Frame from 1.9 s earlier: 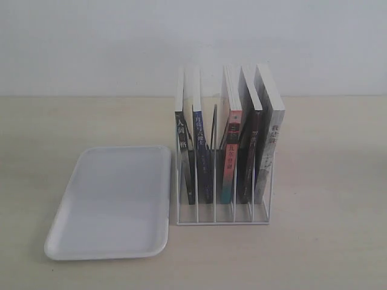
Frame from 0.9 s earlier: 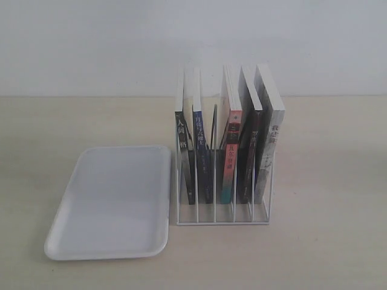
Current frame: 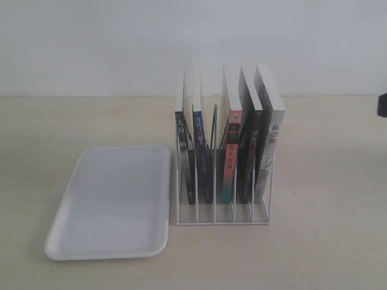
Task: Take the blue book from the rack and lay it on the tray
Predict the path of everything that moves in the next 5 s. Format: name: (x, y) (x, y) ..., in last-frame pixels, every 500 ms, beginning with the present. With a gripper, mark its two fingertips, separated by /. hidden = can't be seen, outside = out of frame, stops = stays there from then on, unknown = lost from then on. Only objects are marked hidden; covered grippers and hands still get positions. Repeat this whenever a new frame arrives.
blue book: (203, 134) (203, 134) (203, 134) (203, 134) (203, 134) (203, 134) (204, 134) (208, 134) (213, 134) stops
grey and white book: (266, 133) (266, 133) (266, 133) (266, 133) (267, 133) (270, 133) (274, 132) (275, 134) (273, 139) stops
black book with white lettering: (184, 134) (184, 134) (184, 134) (184, 134) (184, 134) (186, 134) (190, 135) (193, 135) stops
robot's right gripper: outside (285, 71)/(285, 71) (262, 79)/(288, 80) (262, 93)/(285, 93) (259, 105)/(282, 104) (263, 105)/(277, 105) (273, 86)/(289, 86) (269, 102)/(284, 102) (269, 92)/(282, 92) stops

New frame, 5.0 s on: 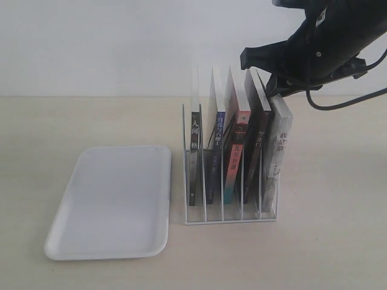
grey and white book: (273, 139) (277, 138) (281, 128) (283, 116) (283, 134) (283, 157) stops
robot's right gripper: (270, 93)/(280, 93) (273, 91)/(283, 91) (284, 65)/(295, 66) (285, 50)/(295, 51) (288, 39)/(288, 39) (287, 47)/(287, 47) (226, 57)/(241, 57) (230, 84)/(244, 83) (230, 93)/(244, 92) (222, 97)/(249, 95) (230, 98)/(243, 97)

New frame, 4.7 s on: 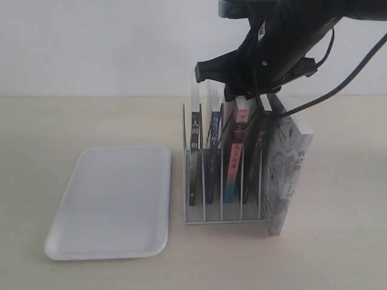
red and teal book: (234, 132) (235, 131) (238, 125) (241, 119) (244, 107) (246, 101) (244, 120) (242, 138) (241, 145) stops
robot's right gripper: (226, 96)/(245, 95) (229, 98)/(242, 97) (229, 96)/(241, 95) (241, 76)/(253, 75) (246, 59)/(260, 59) (249, 52)/(262, 52) (249, 68)/(263, 67) (234, 81)/(261, 80) (243, 62)/(259, 62) (204, 47)/(220, 47) (210, 79)/(225, 78)

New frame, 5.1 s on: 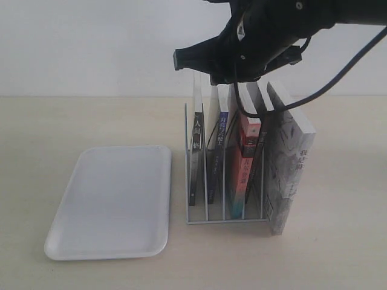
blue book: (216, 134) (216, 134) (216, 134) (218, 134) (220, 127) (230, 77) (237, 39) (207, 9) (141, 27) (116, 73) (101, 104)
robot's right gripper: (212, 79)/(227, 78) (211, 95)/(225, 94) (212, 99)/(225, 98) (214, 98)/(221, 98) (220, 85)/(228, 85) (237, 15)/(247, 15) outside outside outside (87, 32)/(93, 25) (65, 101)/(67, 93)

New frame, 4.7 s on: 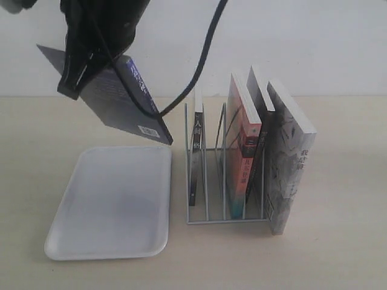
blue book: (108, 94) (97, 110) (102, 133) (102, 137) (105, 139) (109, 141) (111, 158) (112, 202) stops
robot's right gripper: (84, 66)/(88, 59) (61, 94)/(64, 86) (83, 114)/(85, 107) (86, 122)/(87, 115) (99, 133)/(100, 126) (102, 141)/(103, 135) (104, 172)/(112, 146) (90, 117)/(109, 82) (168, 3)/outside (240, 129)/(240, 129) (254, 174)/(254, 174)

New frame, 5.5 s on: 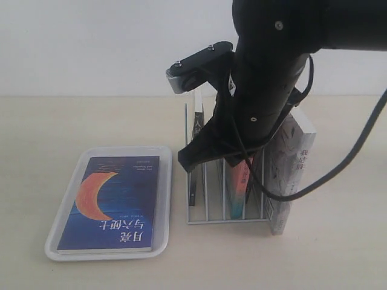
robot's right gripper: (231, 160)/(231, 160) (226, 169)/(226, 169) (264, 248)/(264, 248) (304, 200)/(305, 200) outside outside outside outside outside outside outside

